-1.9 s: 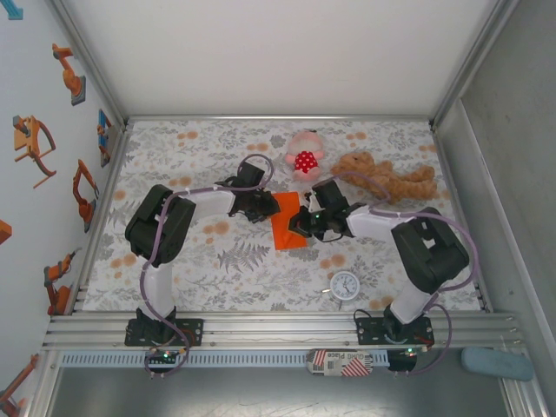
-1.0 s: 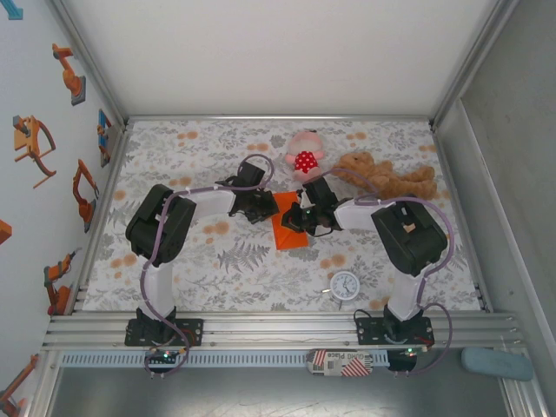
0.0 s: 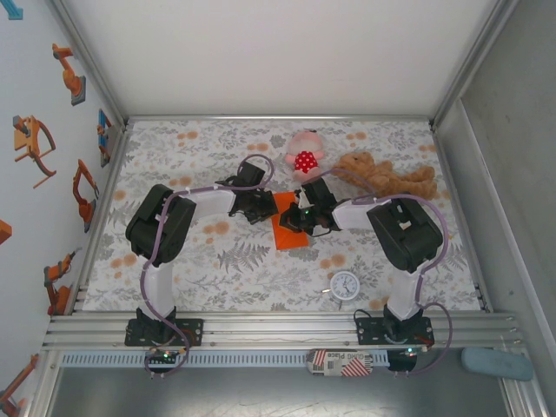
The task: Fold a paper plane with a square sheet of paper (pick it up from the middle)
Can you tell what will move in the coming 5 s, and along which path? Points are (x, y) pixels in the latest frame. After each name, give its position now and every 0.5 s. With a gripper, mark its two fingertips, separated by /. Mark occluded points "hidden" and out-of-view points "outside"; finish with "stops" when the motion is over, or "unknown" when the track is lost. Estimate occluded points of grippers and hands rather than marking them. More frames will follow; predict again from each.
robot's left gripper: (276, 215)/(277, 214) (276, 215)/(277, 214) (276, 215)/(277, 214) (276, 215)/(277, 214) (270, 202)/(273, 201) (272, 208)/(275, 207) (273, 208)/(275, 207) (274, 208)/(276, 207) (274, 208)/(276, 207) (274, 208)/(276, 207) (262, 192)/(268, 188)

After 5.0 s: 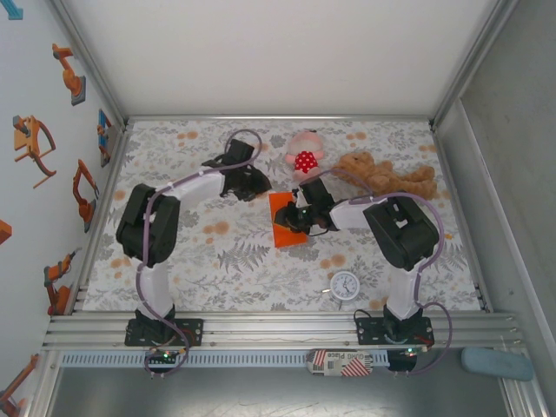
robot's left gripper: (262, 192)/(269, 189) (250, 200)/(257, 196) (262, 214)/(267, 211) (269, 216)/(272, 214) (272, 217)/(275, 215) (274, 217)/(274, 217) (276, 222)/(277, 221) stops

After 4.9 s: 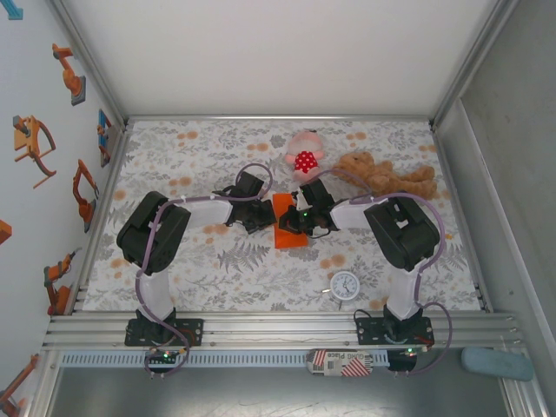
robot's left gripper: (275, 223)/(275, 223) (275, 223)/(275, 223) (275, 223)/(275, 223) (280, 219)/(280, 218) (288, 237)/(288, 237) (286, 240)/(286, 239) (285, 240)/(285, 240) (284, 241)/(284, 241) (283, 242)/(283, 242) (267, 252)/(268, 252) (283, 238)/(284, 238)

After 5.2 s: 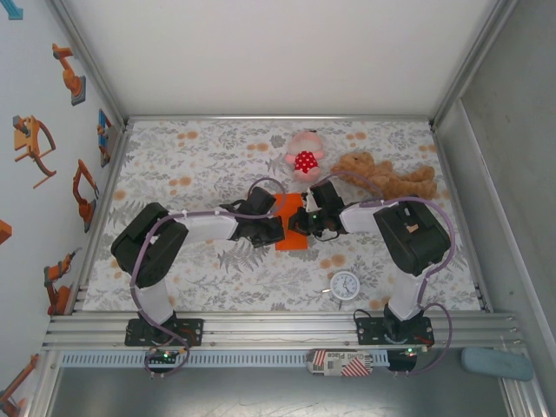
robot's left gripper: (283, 238)/(283, 238) (280, 239)/(281, 239) (281, 239)/(281, 239) (281, 239)/(281, 239) (285, 237)/(285, 237) (283, 243)/(283, 243) (282, 244)/(283, 243) (282, 243)/(283, 243) (282, 243)/(283, 243) (272, 252)/(273, 251) (280, 233)/(283, 232)
robot's right gripper: (288, 228)/(288, 228) (291, 226)/(291, 226) (289, 223)/(289, 223) (286, 233)/(286, 233) (286, 233)/(286, 233) (287, 232)/(287, 232) (305, 219)/(305, 219) (300, 213)/(300, 213) (286, 233)/(286, 233) (286, 234)/(286, 234) (289, 220)/(291, 221)

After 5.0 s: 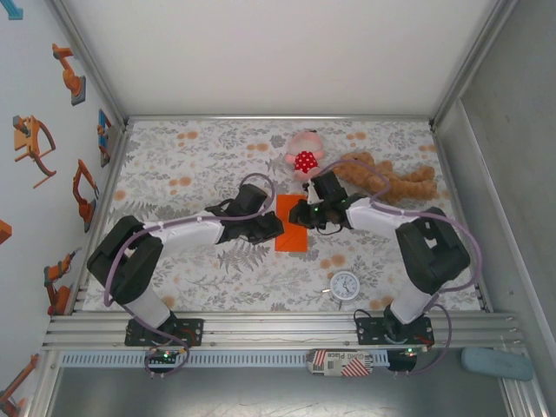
folded orange paper: (291, 223) (291, 223) (291, 222) (291, 222) (291, 222) (291, 222) (291, 221) (285, 203) (281, 187) (277, 171) (272, 177)
robot's left gripper: (280, 233)/(283, 232) (280, 226)/(285, 224) (278, 227)/(283, 224) (278, 227)/(282, 224) (278, 227)/(283, 224) (278, 227)/(283, 224) (278, 227)/(283, 223) (258, 216)/(269, 206) (263, 189)/(273, 177) (268, 183)/(273, 178) (267, 186)/(268, 186)
robot's right gripper: (289, 220)/(291, 221) (297, 218)/(306, 224) (296, 222)/(305, 228) (295, 223)/(302, 229) (292, 221)/(299, 227) (292, 225)/(296, 228) (290, 223)/(291, 224) (288, 207)/(288, 207) (277, 176)/(277, 176) (279, 172)/(279, 172) (289, 171)/(293, 175)

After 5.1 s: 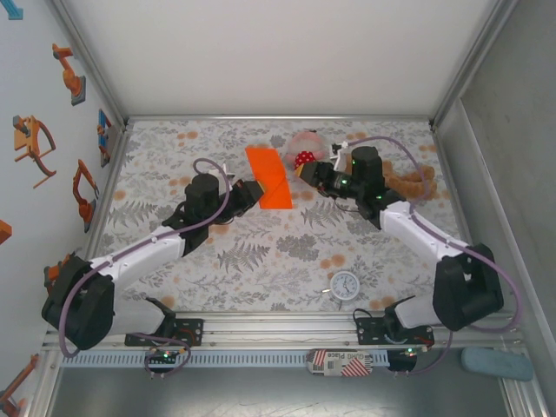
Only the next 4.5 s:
folded orange paper: (271, 179) (236, 176) (236, 200) (247, 213) (250, 214) (251, 214) (253, 215) (268, 224) (268, 222) (269, 219)
robot's left gripper: (265, 188)/(266, 188) (236, 186)/(237, 186) (234, 203)/(236, 204) (260, 223)/(270, 225) (237, 209)/(255, 203) (195, 225)/(220, 210) (195, 229)/(219, 213) (221, 226)/(244, 213) (234, 229)/(250, 217) (245, 241)/(256, 233)
robot's right gripper: (297, 171)/(303, 177) (328, 179)/(342, 185) (339, 182)/(354, 188) (344, 183)/(359, 189) (298, 201)/(312, 205) (252, 218)/(259, 219) (253, 223)/(260, 224) (272, 225)/(279, 225) (273, 225)/(278, 226) (276, 221)/(281, 222)

